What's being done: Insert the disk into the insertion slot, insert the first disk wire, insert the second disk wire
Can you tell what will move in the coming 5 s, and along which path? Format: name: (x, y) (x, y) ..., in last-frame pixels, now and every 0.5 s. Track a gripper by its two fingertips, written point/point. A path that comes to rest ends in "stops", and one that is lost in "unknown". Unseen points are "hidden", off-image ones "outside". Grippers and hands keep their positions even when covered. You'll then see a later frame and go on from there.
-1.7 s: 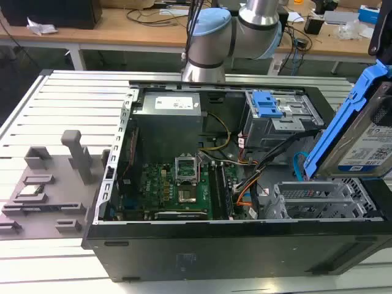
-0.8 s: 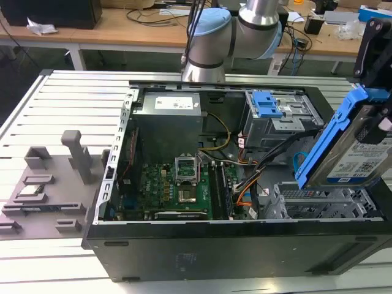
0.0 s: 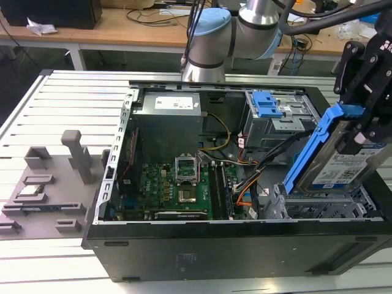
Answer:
hard disk in blue caddy: (339, 154) (336, 157) (333, 160) (331, 162) (327, 168) (324, 173) (321, 178) (317, 185) (314, 192) (310, 198) (307, 205)
black Robotiq gripper: (346, 151)/(343, 141) (342, 154)/(339, 144) (339, 157)/(335, 147) (336, 160)/(332, 150) (330, 166)/(327, 156) (326, 171)/(323, 162) (324, 174)/(321, 165) (323, 173)/(320, 165) (322, 172)/(319, 164) (321, 170)/(319, 164) (320, 169)/(318, 164)

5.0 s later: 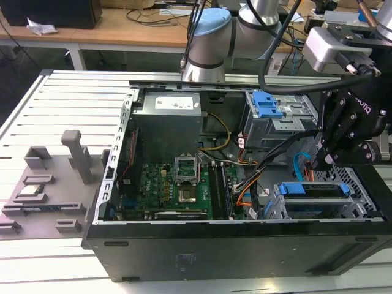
black Robotiq gripper: (320, 169)/(318, 164) (325, 167)/(323, 163) (329, 166)/(328, 162) (334, 164)/(332, 161) (334, 161)/(332, 158) (332, 158)/(330, 155) (331, 158)/(329, 154) (334, 162)/(327, 150) (334, 164)/(325, 150) (332, 165)/(323, 152) (329, 167)/(321, 153)

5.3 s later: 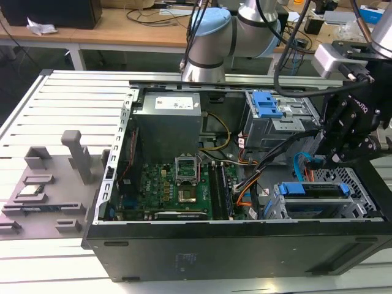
multicolored disk power wire with black connector: (314, 170) (313, 170) (313, 170) (313, 170) (313, 171) (314, 173) (316, 175) (317, 177) stops
black Robotiq gripper: (328, 168)/(320, 154) (326, 168)/(320, 157) (325, 167)/(320, 159) (324, 167)/(321, 162) (324, 169)/(321, 164) (325, 173)/(323, 169) (327, 177)/(325, 174) (327, 181)/(325, 178) (327, 185)/(325, 181) stops

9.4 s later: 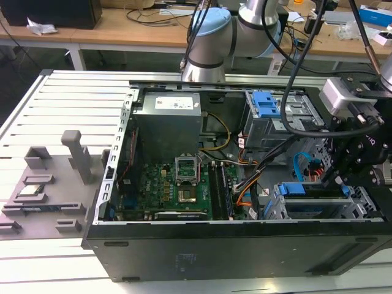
black Robotiq gripper: (328, 188)/(326, 184) (330, 186)/(327, 180) (333, 185)/(328, 176) (336, 181)/(330, 170) (339, 171)/(334, 162) (342, 161)/(338, 154) (344, 155)/(341, 149) (347, 151)/(343, 145) (349, 148)/(345, 142) stops

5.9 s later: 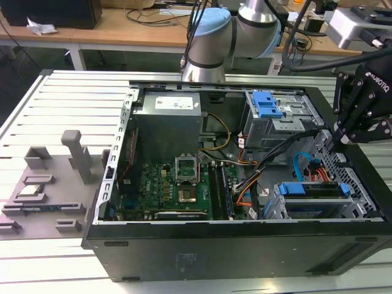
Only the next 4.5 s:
black Robotiq gripper: (336, 149)/(333, 143) (332, 150)/(328, 145) (331, 152)/(326, 144) (333, 155)/(324, 143) (325, 161)/(317, 149) (318, 167)/(309, 156) (315, 171)/(307, 161) (315, 174)/(308, 166) (314, 177)/(310, 171) (314, 180)/(311, 175)

